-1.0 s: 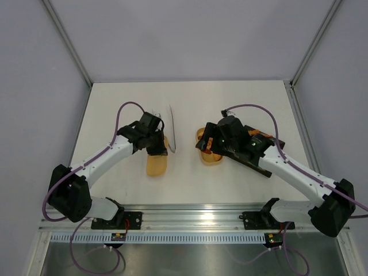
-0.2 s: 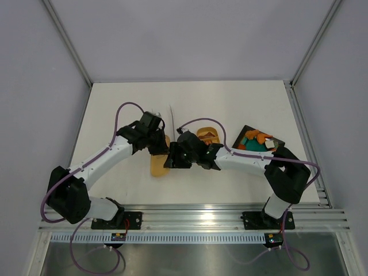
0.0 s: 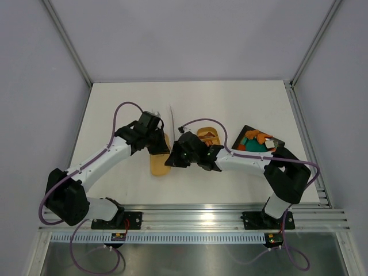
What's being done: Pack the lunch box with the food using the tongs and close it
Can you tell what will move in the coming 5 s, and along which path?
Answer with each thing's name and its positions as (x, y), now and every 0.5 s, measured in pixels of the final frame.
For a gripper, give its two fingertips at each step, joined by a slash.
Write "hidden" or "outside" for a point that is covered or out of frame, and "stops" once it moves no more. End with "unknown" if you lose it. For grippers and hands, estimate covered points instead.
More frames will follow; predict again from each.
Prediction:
tan oval lunch box lid: (160, 155) (178, 147) (200, 143) (209, 142) (207, 143) (210, 143) stops
robot's left gripper: (169, 152)/(169, 152) (161, 139)/(177, 135) (148, 122)/(165, 118) (147, 126)/(164, 122) (145, 126)/(163, 123) (146, 127)/(163, 123) (146, 127)/(163, 124) (146, 127)/(164, 124) (148, 127)/(165, 123) (149, 130)/(166, 126) (148, 130)/(165, 127)
robot's right gripper: (167, 163)/(168, 164) (185, 156)/(186, 156) (217, 143)/(218, 143) (218, 147)/(219, 147) (216, 148)/(217, 149) (218, 148)/(220, 148) (217, 149)/(218, 149) (214, 149)/(222, 152) (219, 139)/(230, 143) (225, 139)/(225, 139) (217, 138)/(217, 138)

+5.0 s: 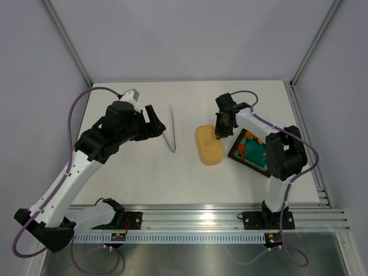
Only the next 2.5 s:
robot's left gripper: (148, 130)/(165, 127) (148, 131)/(165, 128) (144, 131)/(161, 128) (143, 131)/(160, 127) (142, 131)/(159, 127) (130, 133)/(148, 129)
robot's right gripper: (218, 138)/(218, 138) (207, 125)/(207, 125) (206, 137)/(206, 137) (206, 149)/(206, 149) (209, 145)/(214, 145) (237, 138)/(258, 145)

